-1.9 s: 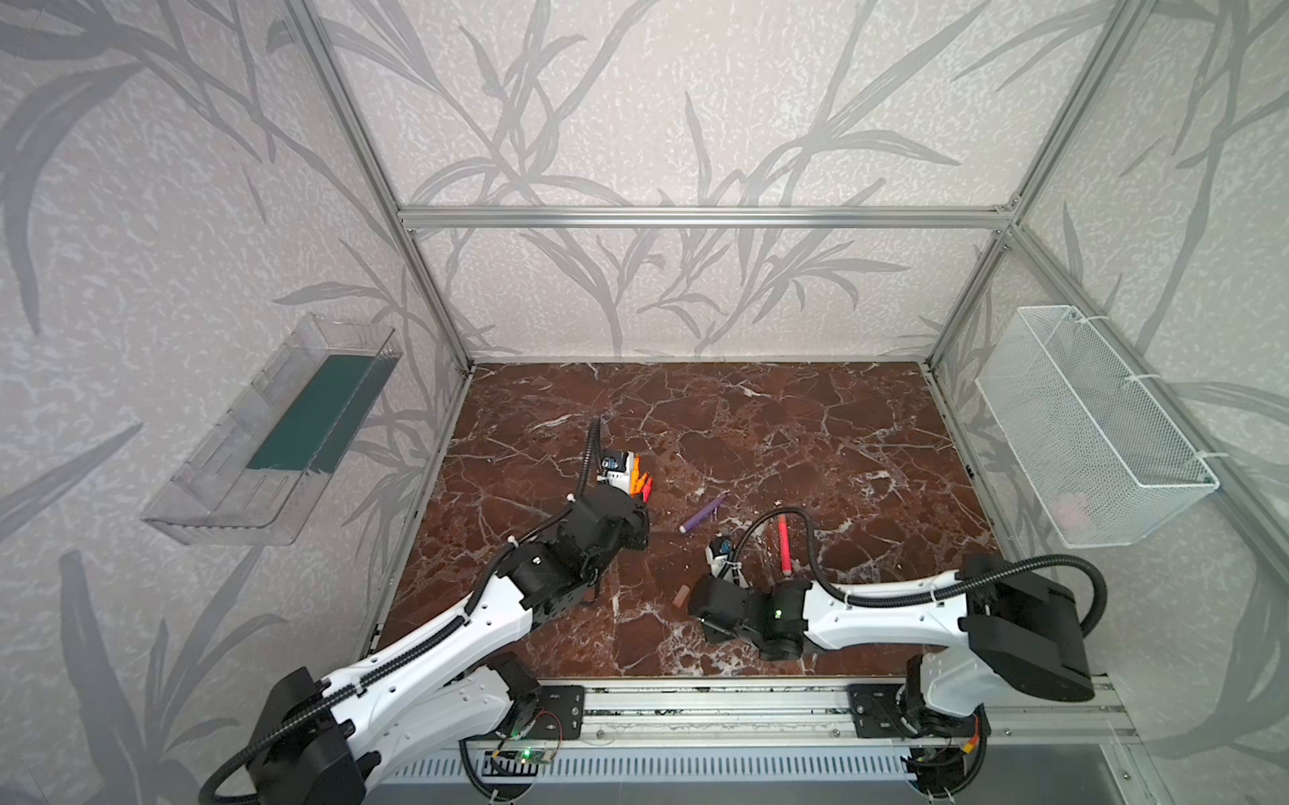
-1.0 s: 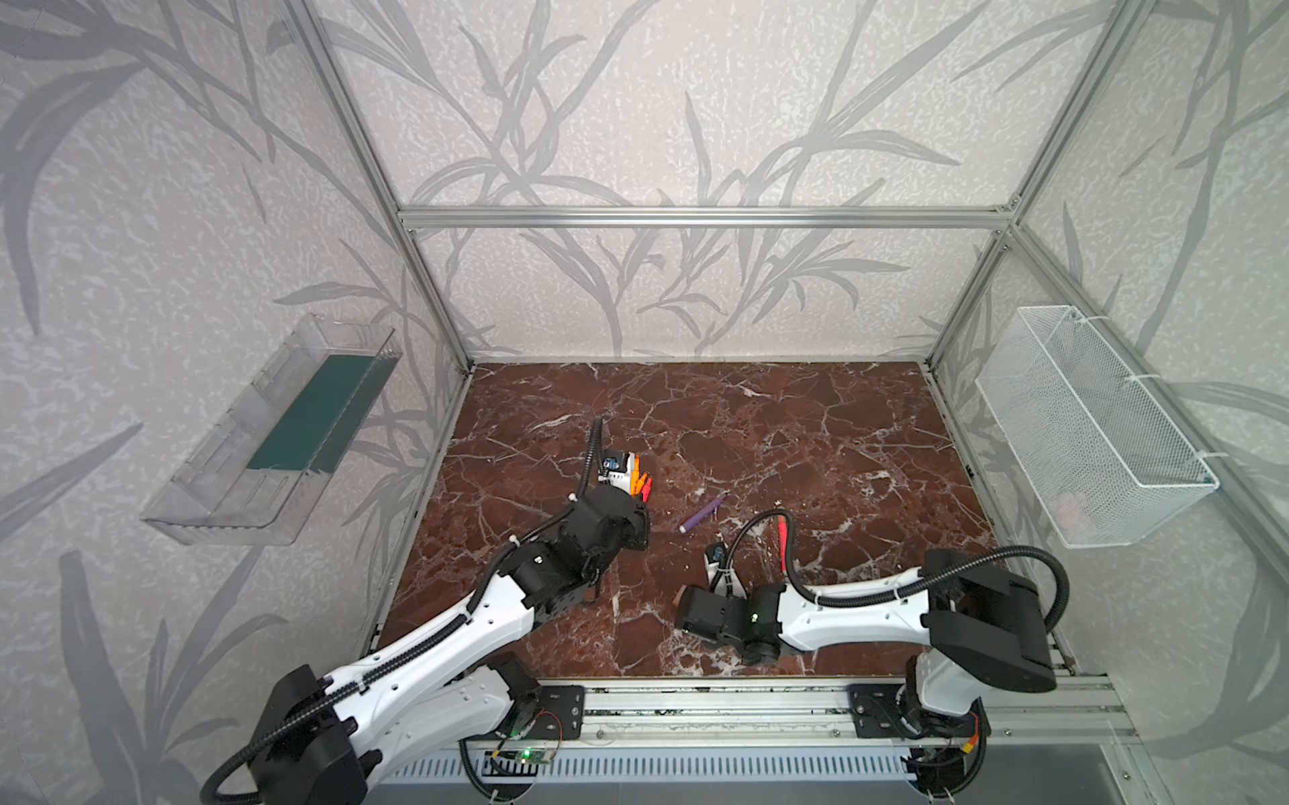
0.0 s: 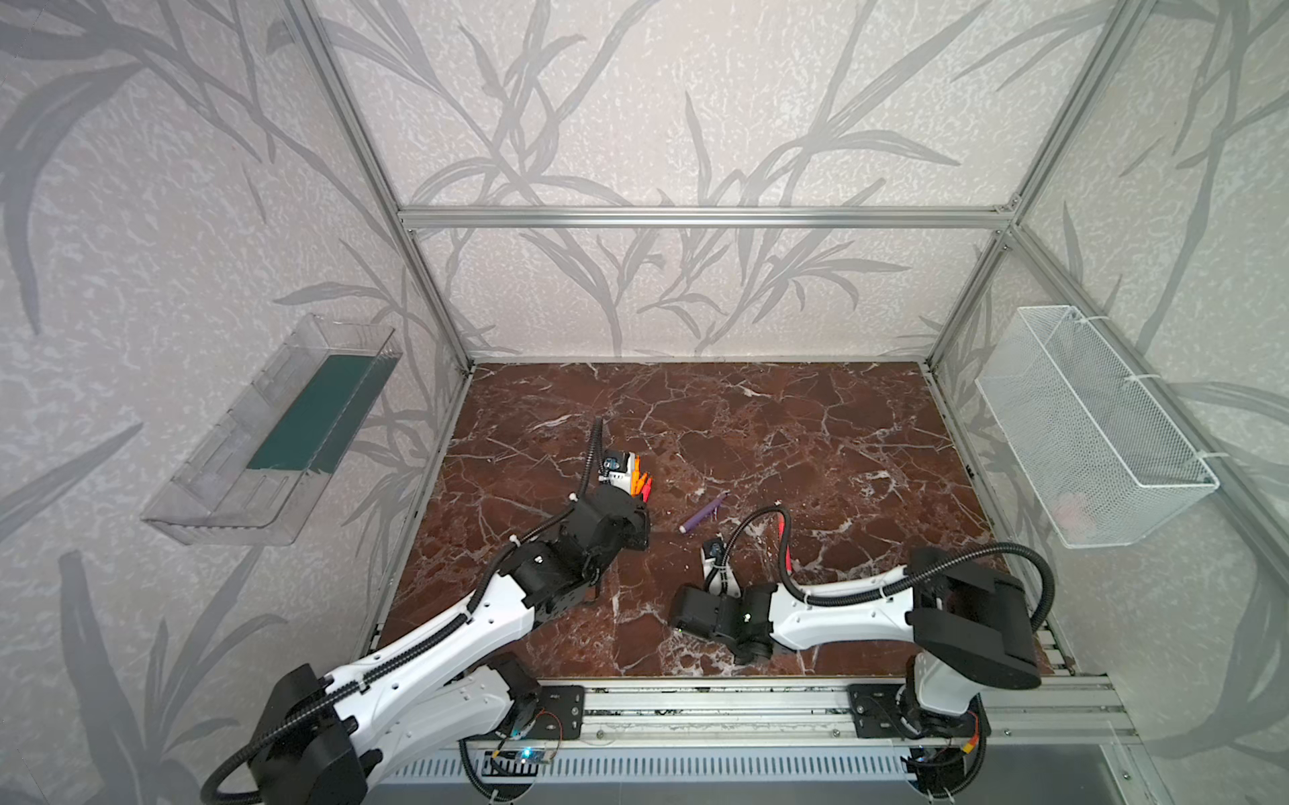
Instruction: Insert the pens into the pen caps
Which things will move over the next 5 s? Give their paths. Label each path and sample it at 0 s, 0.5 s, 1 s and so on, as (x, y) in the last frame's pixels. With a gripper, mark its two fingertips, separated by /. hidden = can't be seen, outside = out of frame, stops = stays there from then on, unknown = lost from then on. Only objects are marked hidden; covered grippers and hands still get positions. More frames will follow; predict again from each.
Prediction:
orange pen: (632, 477) (632, 477) (632, 477) (632, 477) (638, 482) (669, 497) (707, 521) (720, 535) (718, 531) stops
left gripper: (624, 495)/(638, 497) (624, 495)/(638, 497) (624, 495)/(638, 497) (624, 495)/(638, 497) (630, 498)/(645, 500) (659, 510)/(674, 513) (695, 533)/(711, 538) (709, 546)/(724, 553) (707, 543)/(722, 549) (703, 543)/(719, 549) (698, 537)/(713, 543)
right gripper: (675, 614)/(683, 598) (675, 612)/(681, 600) (677, 617)/(683, 607) (709, 597)/(716, 588) (751, 543)/(760, 537) (747, 501)/(757, 496) (740, 489)/(750, 482) (743, 489)/(753, 481) (736, 491)/(746, 483) (727, 495)/(737, 487) (721, 502)/(731, 494)

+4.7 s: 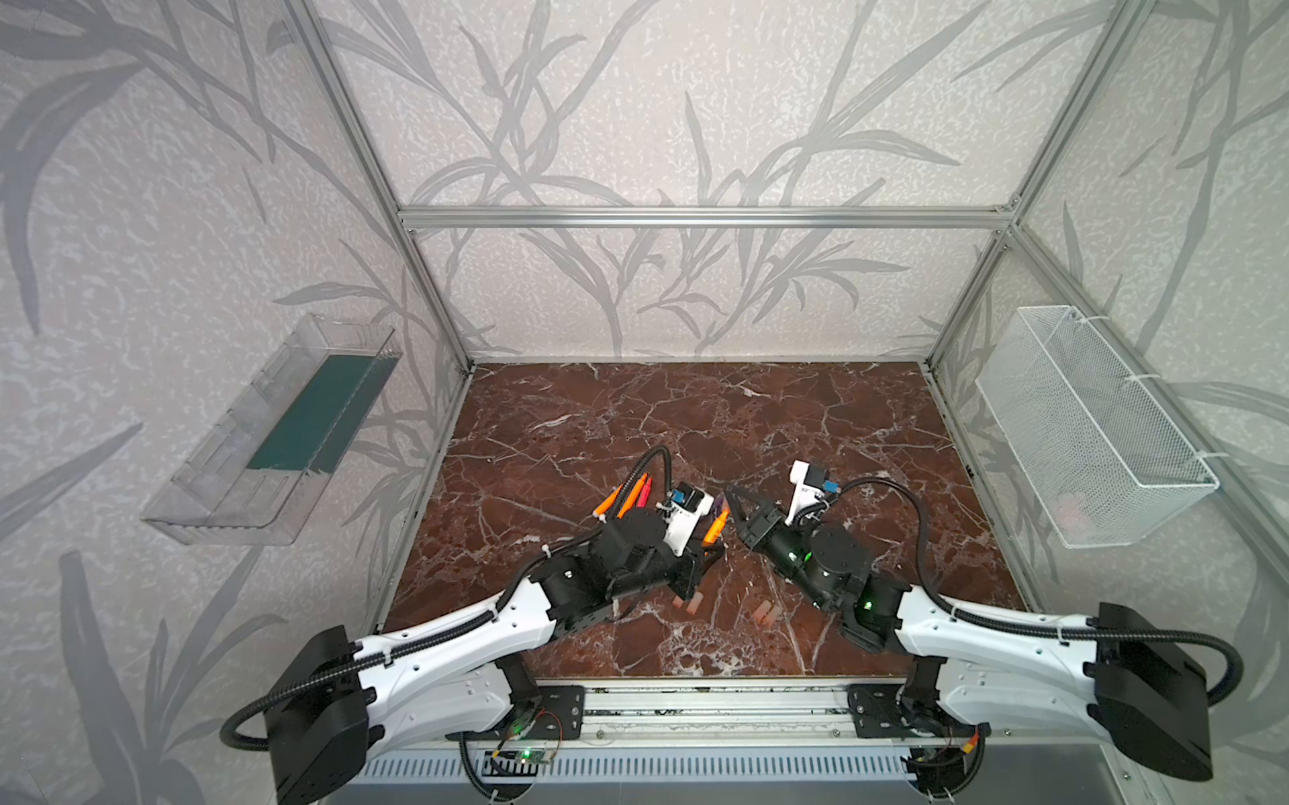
orange pen: (713, 533) (707, 525) (700, 517) (690, 510) (675, 501) (661, 493) (661, 493) (661, 493) (661, 493) (661, 493) (667, 501)
left gripper: (701, 543)/(717, 549) (696, 533)/(711, 539) (689, 525)/(704, 531) (680, 520)/(696, 524) (666, 515)/(681, 518) stops
right gripper: (723, 497)/(733, 489) (719, 506)/(729, 498) (720, 508)/(731, 502) (729, 506)/(741, 504) (736, 523)/(748, 516) (743, 539)/(755, 529) (728, 539)/(740, 527) (715, 533)/(728, 519) (700, 526)/(711, 514) (703, 528)/(712, 518) (732, 526)/(740, 518)

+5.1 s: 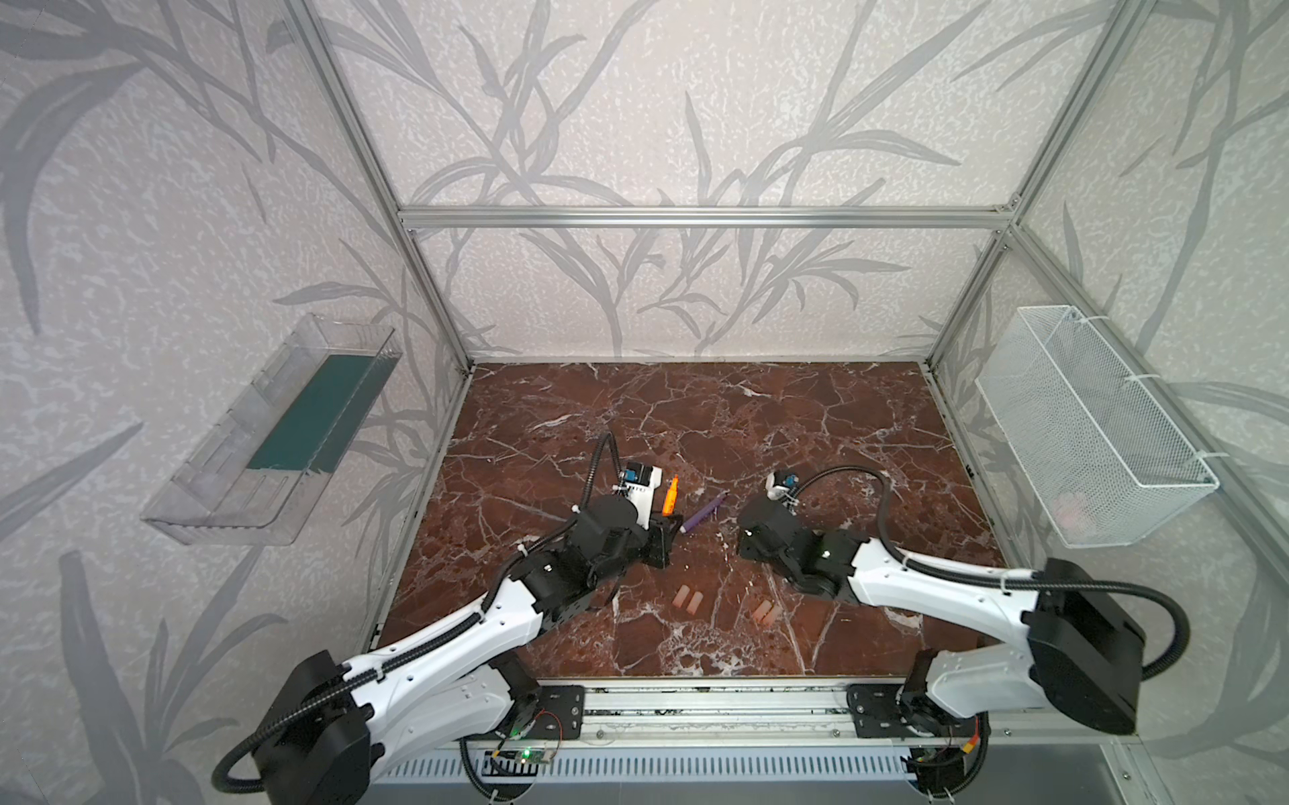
orange pen: (669, 503) (690, 515) (710, 526) (731, 537) (731, 534) (731, 533) (731, 533) (730, 535) (721, 541) stops
translucent orange pen cap: hidden hidden hidden (753, 501) (750, 503) (755, 501) (750, 503) (745, 506) (735, 513) stops
left gripper: (661, 515)/(675, 519) (681, 526)/(695, 531) (701, 537)/(715, 543) (721, 547)/(735, 555) (719, 546)/(735, 554) (719, 545)/(735, 553) (719, 545)/(735, 553) (718, 547)/(734, 553) (711, 547)/(727, 553) stops
right gripper: (739, 525)/(747, 517) (743, 515)/(752, 507) (746, 505)/(757, 497) (749, 495)/(761, 487) (748, 498)/(758, 490) (755, 495)/(765, 485) (750, 497)/(760, 488) (743, 498)/(753, 490) (733, 509)/(743, 501) stops

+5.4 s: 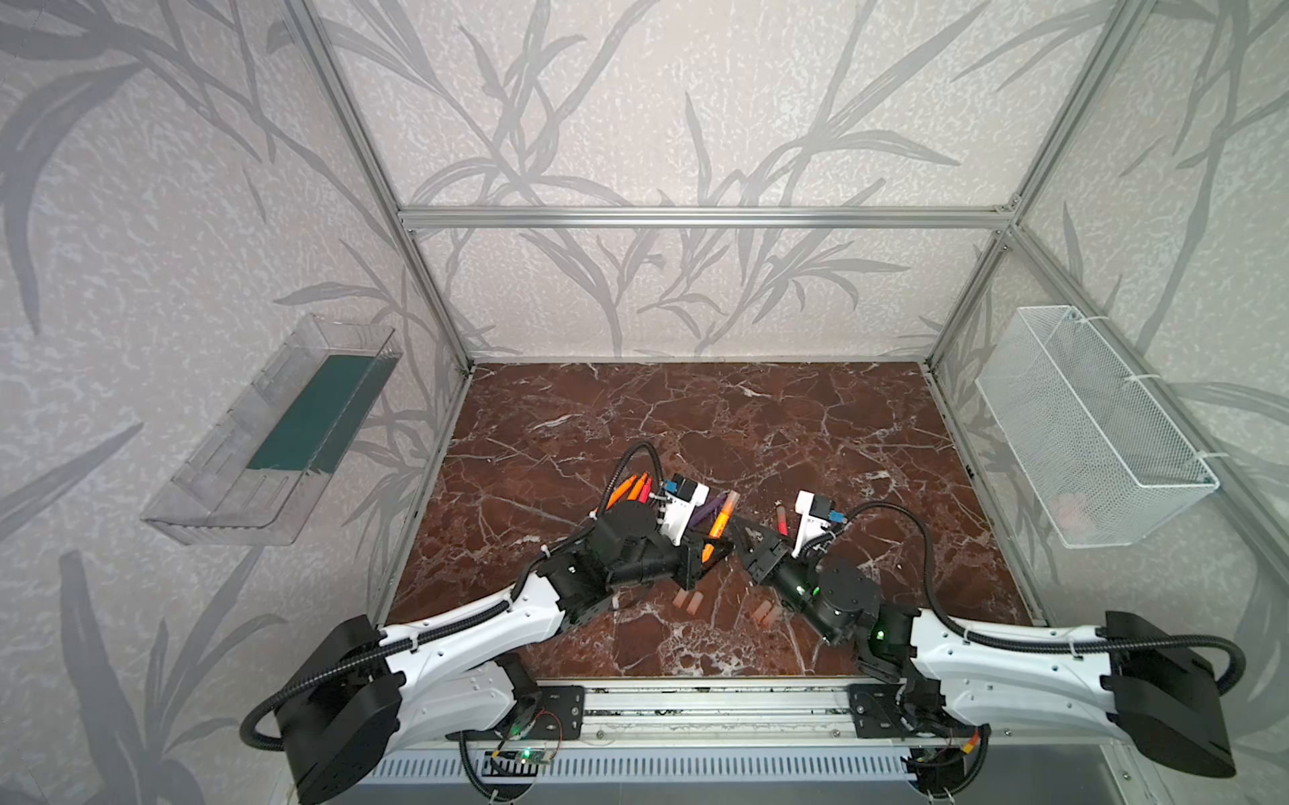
orange pen: (715, 533) (717, 535) (717, 535) (716, 544) (713, 565) (707, 583) (705, 569) (713, 557) (703, 505) (715, 497) (731, 509)
translucent orange pen cap: (731, 503) (733, 505) (733, 505) (731, 514) (729, 537) (723, 557) (719, 543) (725, 533) (712, 479) (725, 472) (743, 485)
left gripper: (705, 537)/(721, 545) (706, 539)/(723, 547) (707, 539)/(723, 547) (706, 549)/(722, 557) (702, 571)/(718, 579) (695, 589)/(711, 601) (695, 575)/(712, 583) (703, 565)/(719, 571) (695, 514)/(711, 520) (707, 507)/(723, 513) (723, 515)/(738, 522)
right gripper: (725, 529)/(743, 519) (733, 501)/(749, 489) (728, 494)/(743, 482) (724, 504)/(737, 494) (719, 525)/(733, 517) (717, 547)/(733, 537) (713, 539)/(728, 530) (716, 532)/(735, 517) (695, 548)/(714, 542) (727, 528)/(745, 523) (742, 515)/(760, 508)

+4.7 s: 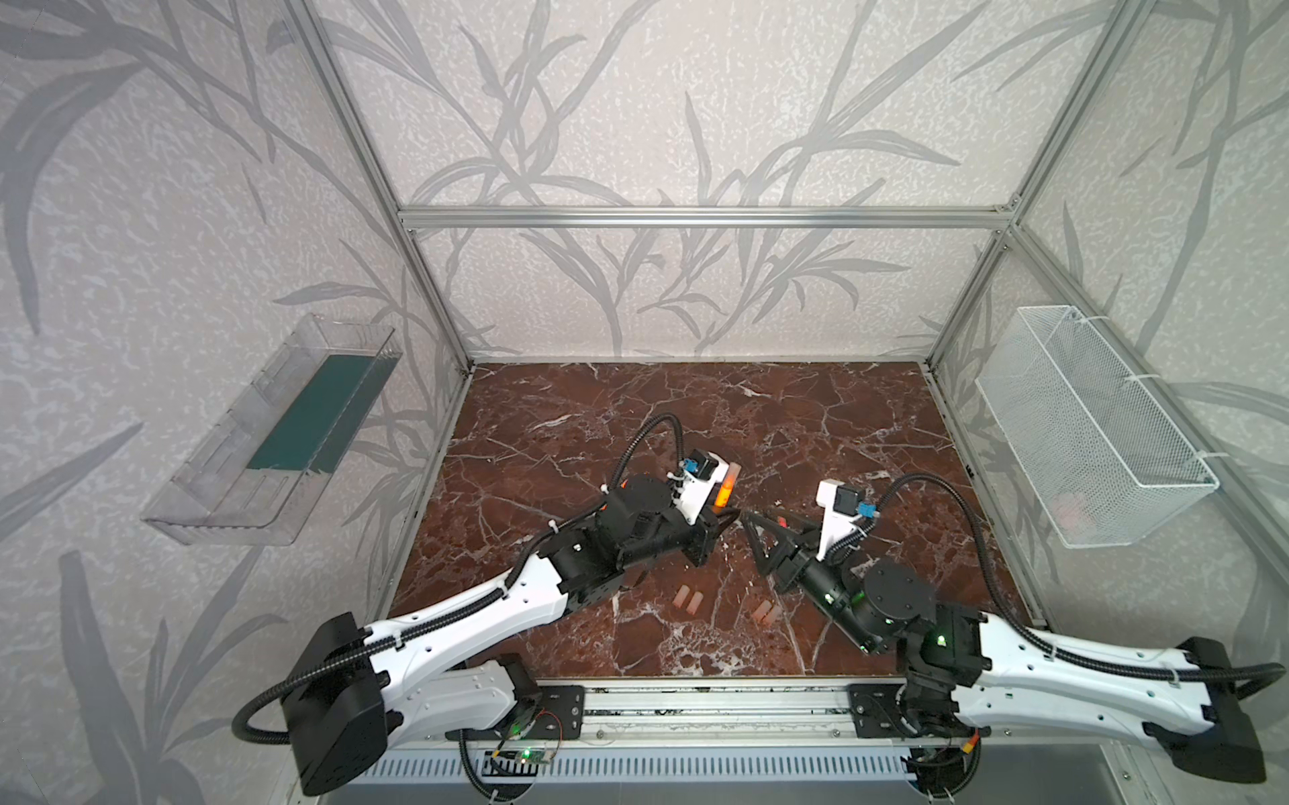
orange pen: (721, 497) (736, 516) (750, 535) (755, 547) (765, 549) (777, 555) stops
translucent orange pen cap: (731, 473) (750, 491) (763, 509) hidden hidden hidden hidden (769, 519) stops
left gripper: (713, 507)/(729, 513) (728, 519)/(742, 527) (722, 520)/(743, 528) (650, 475)/(672, 468) (637, 477)/(657, 473) (643, 477)/(663, 476) (661, 494)/(678, 488) (678, 513)/(693, 501) (684, 523)/(706, 512) (691, 533)/(719, 523) (690, 528)/(716, 521)
right gripper: (741, 519)/(759, 513) (743, 513)/(761, 505) (752, 512)/(768, 510) (748, 526)/(762, 525) (755, 522)/(771, 522) (762, 529)/(780, 527) (772, 529)/(786, 520) (783, 530)/(791, 513) (781, 534)/(786, 514) stops

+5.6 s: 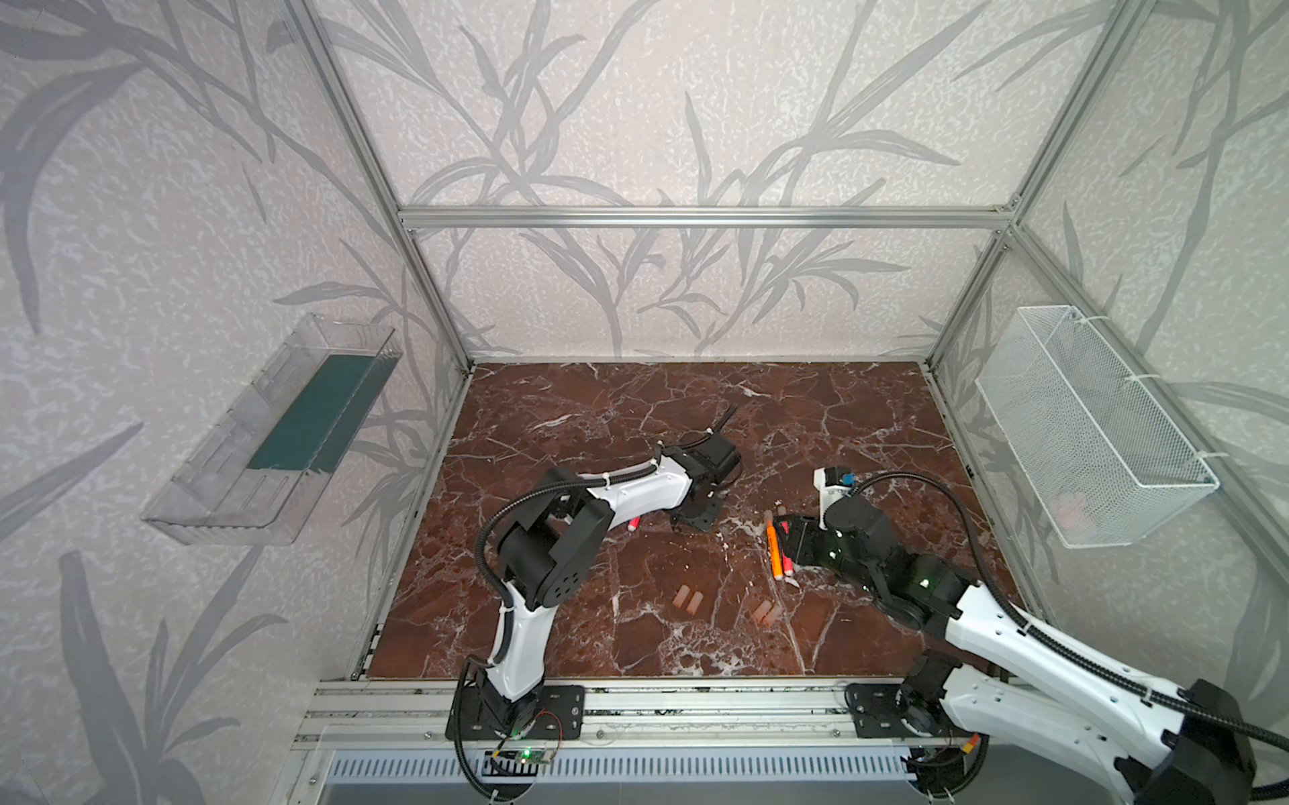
purple pen: hidden hidden hidden (738, 505) (753, 514) (759, 525) (759, 526) (759, 523) hidden hidden hidden
left gripper: (689, 521)/(713, 517) (691, 520)/(710, 520) (703, 516)/(717, 520) (725, 515)/(737, 523) (738, 525)/(748, 533) (745, 533)/(755, 542) (746, 535)/(756, 545) (729, 527)/(741, 535) (689, 512)/(706, 514) (648, 497)/(671, 493) (648, 497)/(671, 493)
right gripper: (779, 539)/(777, 517) (781, 540)/(779, 518) (772, 540)/(773, 523) (755, 528)/(763, 520) (754, 513)/(765, 506) (759, 511)/(771, 504) (756, 518)/(769, 510) (754, 538)/(767, 530) (766, 570)/(776, 561) (777, 602)/(786, 592) (763, 612)/(771, 600)

